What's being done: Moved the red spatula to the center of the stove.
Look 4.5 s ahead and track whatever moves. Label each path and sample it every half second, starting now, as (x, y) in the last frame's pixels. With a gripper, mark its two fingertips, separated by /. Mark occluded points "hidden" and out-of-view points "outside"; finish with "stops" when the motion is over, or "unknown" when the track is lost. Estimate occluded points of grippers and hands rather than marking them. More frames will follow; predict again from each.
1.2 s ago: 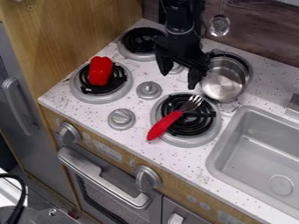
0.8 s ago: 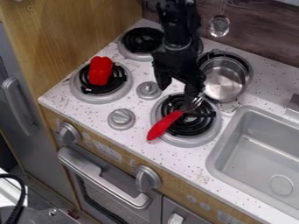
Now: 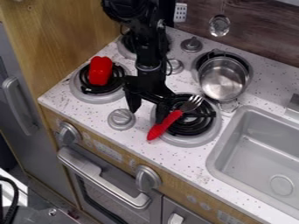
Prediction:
red-handled fork (spatula): (174, 117) (174, 117) (174, 117) (174, 117) (174, 117) (176, 111) (161, 83) (145, 70) (140, 77) (138, 85)
black robot gripper: (133, 112)/(159, 124) (133, 115)/(159, 127) (140, 108)/(165, 119) (142, 118)/(167, 131) (144, 129)/(165, 142) (152, 126)/(169, 137) (140, 100)/(154, 107) (126, 87)/(140, 93) (120, 90)/(139, 98) (117, 94)/(140, 103)

